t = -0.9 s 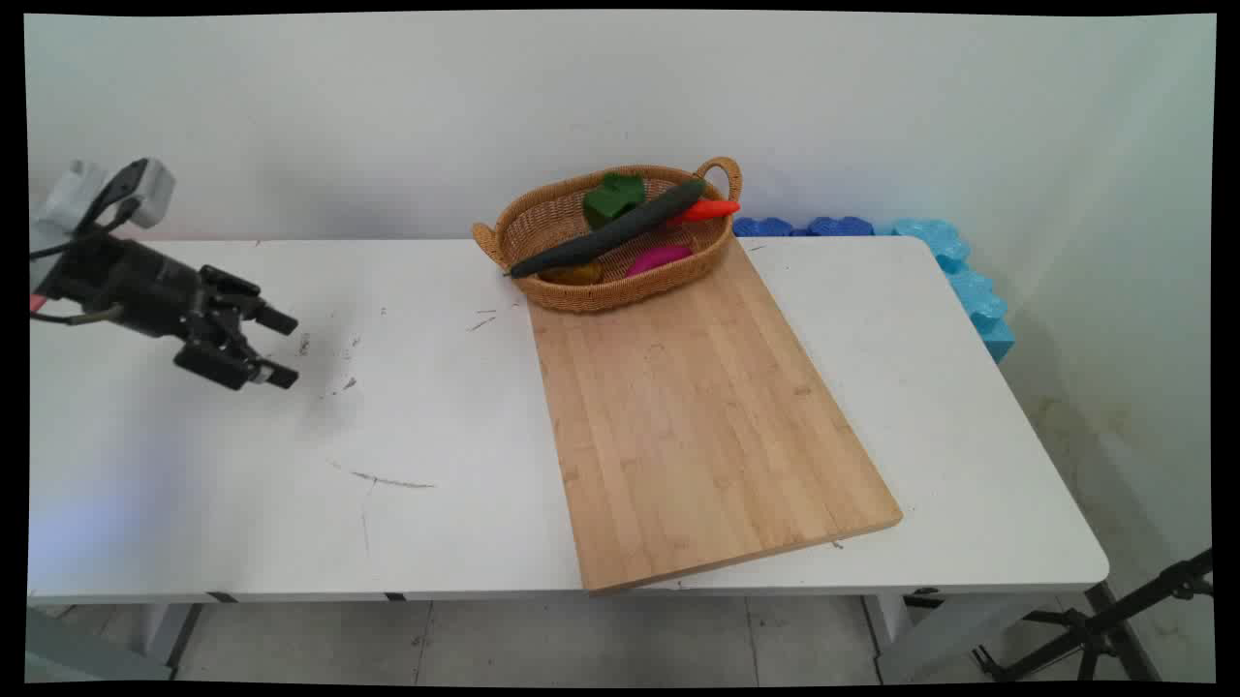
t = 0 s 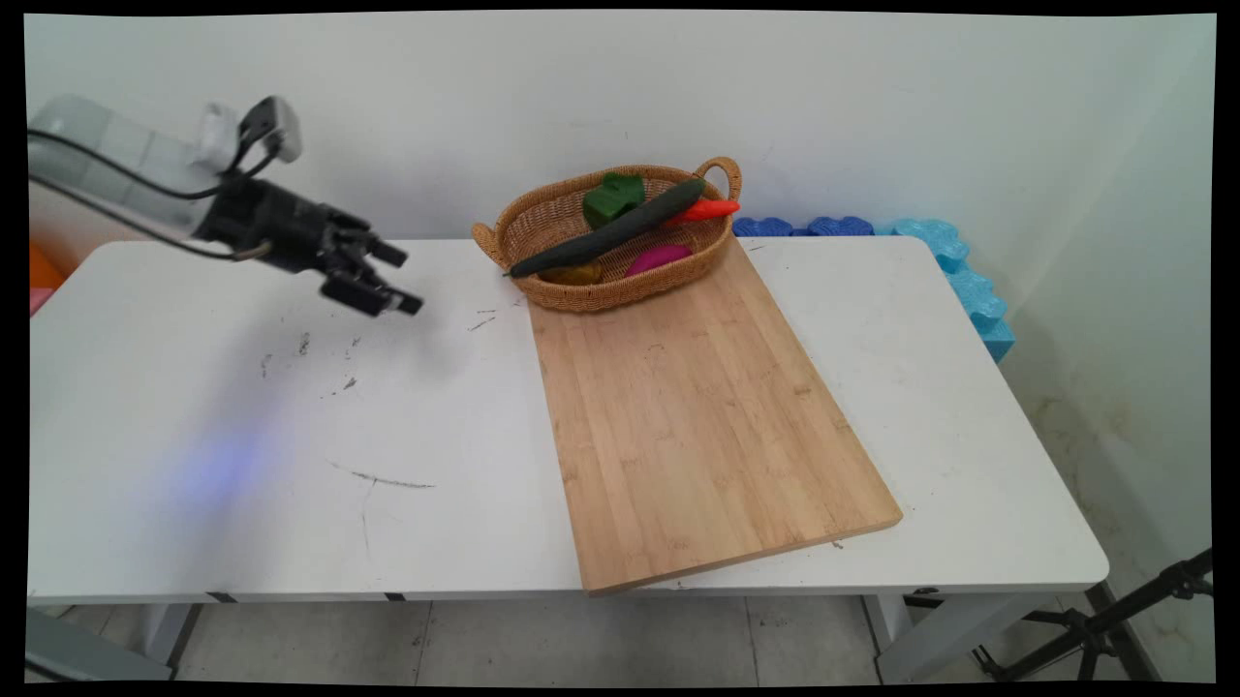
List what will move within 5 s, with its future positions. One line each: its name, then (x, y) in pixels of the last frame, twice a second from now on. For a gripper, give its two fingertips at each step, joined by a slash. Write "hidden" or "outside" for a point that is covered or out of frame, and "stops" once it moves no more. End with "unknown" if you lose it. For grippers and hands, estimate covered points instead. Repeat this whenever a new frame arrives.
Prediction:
dark green cucumber: (614, 230) (614, 230) (614, 230) (614, 230) (614, 230) (619, 229) (617, 215) (615, 210) (614, 244) (627, 309) (649, 372)
black two-finger gripper: (420, 306)/(405, 259) (484, 275)/(466, 230) (548, 244)/(527, 200) (580, 242)/(564, 205) (607, 243)/(597, 216) (623, 244)/(616, 221) (630, 233)/(622, 210) (616, 226)/(610, 201) (604, 258)/(606, 234) (616, 323)/(624, 299) (643, 387)/(651, 362)

